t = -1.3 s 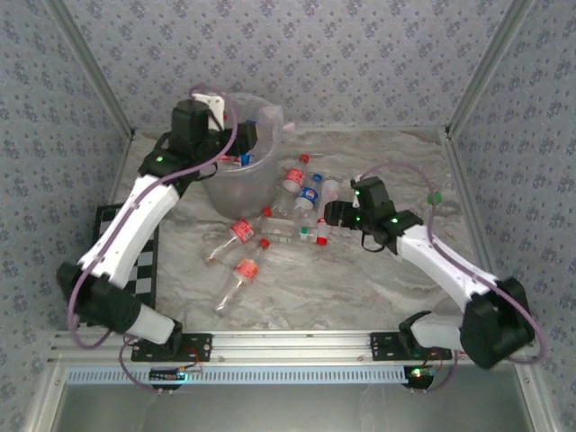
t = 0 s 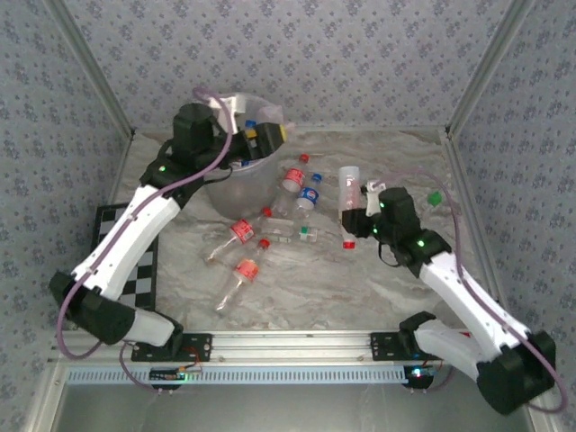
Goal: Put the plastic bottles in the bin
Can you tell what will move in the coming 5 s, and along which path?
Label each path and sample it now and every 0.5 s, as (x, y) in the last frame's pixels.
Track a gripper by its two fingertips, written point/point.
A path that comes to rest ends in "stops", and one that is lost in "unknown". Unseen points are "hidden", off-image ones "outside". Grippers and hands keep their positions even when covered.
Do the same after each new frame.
white-label bottle with red cap: (349, 204) (339, 198) (329, 192) (319, 185) (212, 101) hidden hidden (233, 162) (229, 165) stops
robot's left gripper: (261, 136)/(283, 132) (312, 155)/(335, 155) (321, 171)/(336, 171) (313, 154)/(326, 155) (188, 68)/(204, 65) (231, 140)/(244, 139) (236, 149)/(248, 151) (229, 122)/(249, 126) (212, 132)/(235, 135) (209, 200)/(229, 196) (206, 203)/(225, 198)
robot's right gripper: (344, 214)/(355, 212) (331, 224)/(340, 217) (326, 219)/(336, 212) (320, 220)/(346, 200) (328, 224)/(356, 205) (327, 225)/(355, 207) (326, 228)/(354, 212) (327, 231)/(356, 217) (321, 237)/(344, 220) (306, 240)/(315, 220) (305, 246)/(307, 237)

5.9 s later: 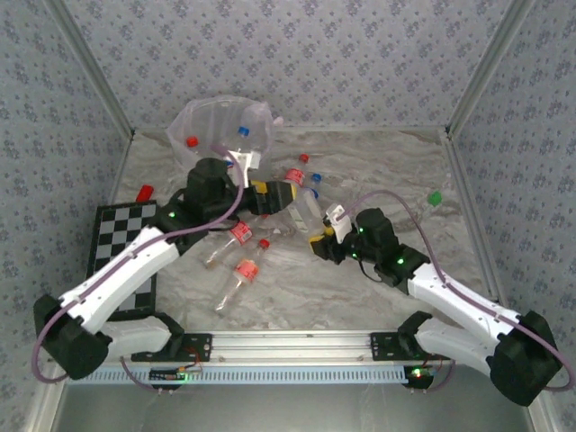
clear bottle with green neck band: (304, 210) (304, 210) (300, 201) (270, 179) (239, 158) (241, 158) (241, 156) hidden hidden (249, 149) (249, 149)
robot's left gripper: (271, 188)/(294, 189) (294, 191)/(308, 191) (288, 176)/(301, 177) (216, 91)/(233, 90) (229, 130)/(245, 131) (236, 139)/(252, 141) (233, 121)/(245, 123) (252, 153)/(253, 153) (240, 136)/(257, 139) (218, 184)/(241, 183) (213, 191)/(236, 188)
robot's right gripper: (310, 239)/(317, 232) (304, 233)/(311, 225) (303, 239)/(326, 216) (323, 237)/(350, 217) (326, 240)/(353, 222) (327, 240)/(354, 221) (326, 240)/(354, 222) (330, 237)/(358, 221) (339, 209)/(365, 209) (301, 196)/(328, 202) (300, 204)/(318, 209)

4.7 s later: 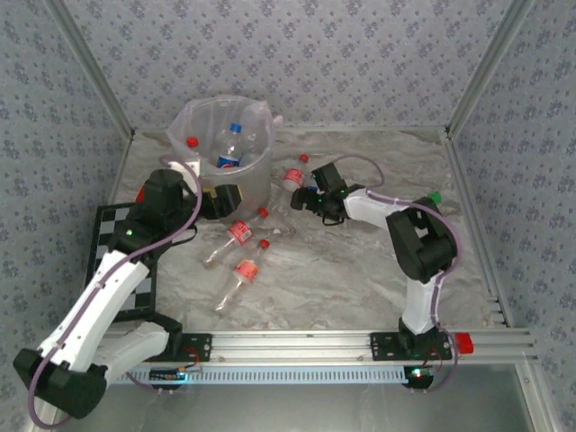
clear bottle with green neck band: (249, 149) (249, 149) (249, 149) hidden hidden hidden (250, 150) (252, 152) (254, 154) (263, 152) (269, 151)
blue-label Pepsi bottle: (306, 201) (319, 201) (320, 213) (308, 214) (303, 208) (251, 161) (221, 147) (217, 161) (218, 162) hidden hidden
translucent lined bin: (227, 158) (227, 158) (227, 158) (227, 158) (227, 158) (227, 158) (228, 158) (230, 158) (232, 158) (240, 157) (244, 156)
robot's left gripper: (215, 192)/(238, 190) (217, 191)/(239, 187) (263, 167)/(286, 164) (290, 177)/(307, 175) (299, 173)/(306, 172) (243, 105)/(252, 105) (196, 106)/(206, 106) (204, 142)/(214, 143) (207, 143)/(217, 143) (230, 140)/(239, 139) (224, 149)/(244, 149)
robot's right gripper: (297, 203)/(322, 210) (310, 209)/(327, 212) (317, 232)/(331, 223) (305, 232)/(316, 219) (302, 231)/(316, 215) (310, 230)/(336, 208) (314, 229)/(340, 208) (317, 228)/(343, 209) (316, 229)/(342, 210) stops

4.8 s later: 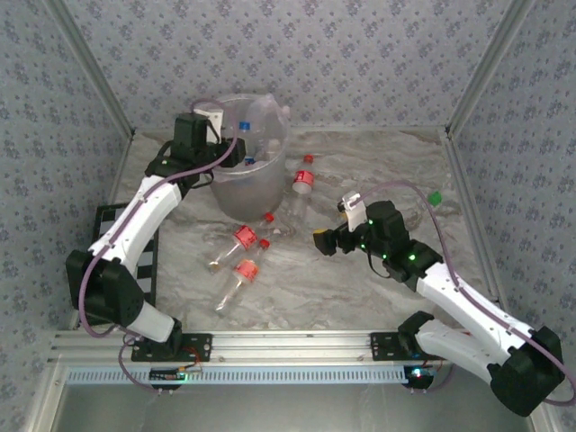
red-label cola bottle: (301, 188) (301, 188) (301, 188) (304, 188) (303, 188) (303, 187) (319, 193) (335, 195) (328, 194) (319, 178) (270, 135)
robot's left gripper: (226, 146)/(242, 146) (224, 136)/(235, 137) (235, 146)/(236, 146) (232, 161)/(238, 162) (215, 136)/(242, 139) (205, 164)/(233, 165) (227, 158)/(251, 156) (285, 144)/(306, 145) (322, 164)/(337, 162) (323, 157)/(331, 157) (241, 77)/(248, 74)
robot's right gripper: (315, 231)/(342, 215) (314, 230)/(340, 214) (314, 231)/(341, 215) (321, 225)/(349, 216) (308, 202)/(333, 202) (292, 200)/(310, 202) (320, 210)/(329, 211) (340, 224)/(347, 221) (334, 225)/(340, 220) (322, 229)/(344, 214) (321, 232)/(348, 217)

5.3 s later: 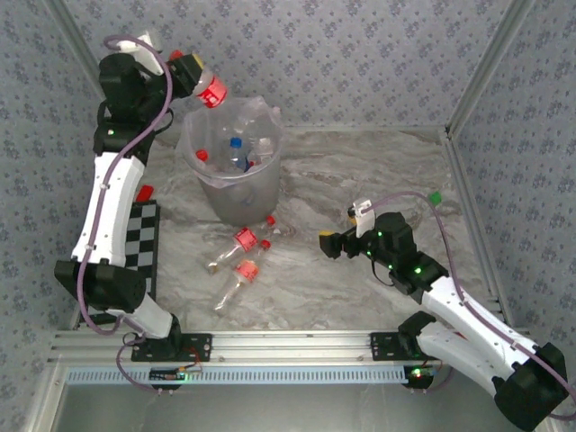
clear bottle with green neck band: (261, 151) (261, 151) (260, 150) (267, 152) (277, 156) (286, 160) (290, 161) (291, 162) (291, 163) (292, 168) (292, 169)
red-label cola bottle: (219, 99) (207, 130) (212, 142) (211, 139) (229, 142) (247, 146) (254, 151) (253, 159) (253, 167) (250, 173) (248, 171)
orange-label bottle: (241, 277) (241, 277) (241, 277) (241, 277) (245, 281) (249, 285) stops
translucent lined bin: (236, 160) (236, 160) (236, 160) (241, 160) (251, 163) (261, 165) (265, 167) stops
robot's left gripper: (188, 63)/(197, 60) (186, 95)/(196, 95) (200, 110)/(211, 111) (201, 109)/(211, 109) (232, 115)/(242, 116) (250, 117)/(260, 119) (253, 112)/(263, 115) (260, 124)/(282, 136) (270, 115)/(281, 120) (259, 158)/(261, 159) (250, 134)/(266, 141)
robot's right gripper: (321, 232)/(347, 218) (321, 233)/(348, 218) (321, 233)/(347, 218) (320, 235)/(346, 220) (317, 236)/(343, 222) (317, 237)/(343, 222) (316, 239)/(342, 225) (315, 240)/(341, 226) (313, 241)/(338, 226) (311, 241)/(336, 226) (319, 232)/(347, 221)

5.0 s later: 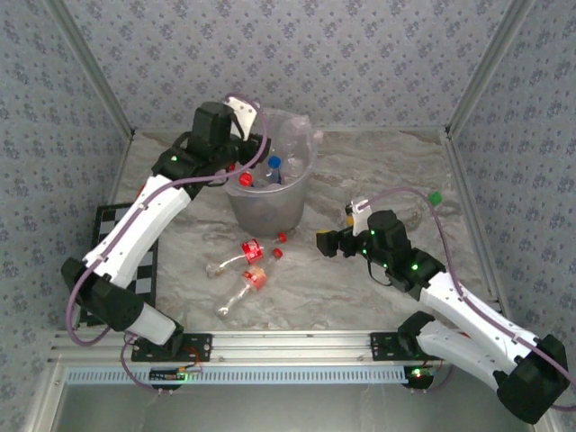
orange-label bottle: (248, 284) (248, 284) (248, 284) (250, 282) (256, 276) (268, 266) (294, 239) (325, 198) (321, 152) (278, 146) (268, 157)
robot's left gripper: (250, 135)/(266, 141) (234, 190)/(261, 206) (230, 252)/(256, 264) (243, 263)/(265, 272) (251, 272)/(264, 278) (269, 251)/(280, 258) (287, 239)/(296, 246) (288, 231)/(304, 244) (226, 192)/(246, 200) (215, 184)/(232, 177) (216, 184)/(233, 176)
robot's right gripper: (319, 232)/(347, 221) (339, 216)/(370, 215) (363, 211)/(391, 220) (366, 214)/(392, 228) (362, 215)/(388, 229) (329, 221)/(348, 228) (299, 224)/(310, 223) (321, 209)/(327, 207) (342, 141)/(350, 130) (264, 145)/(265, 132) (267, 174)/(267, 141)

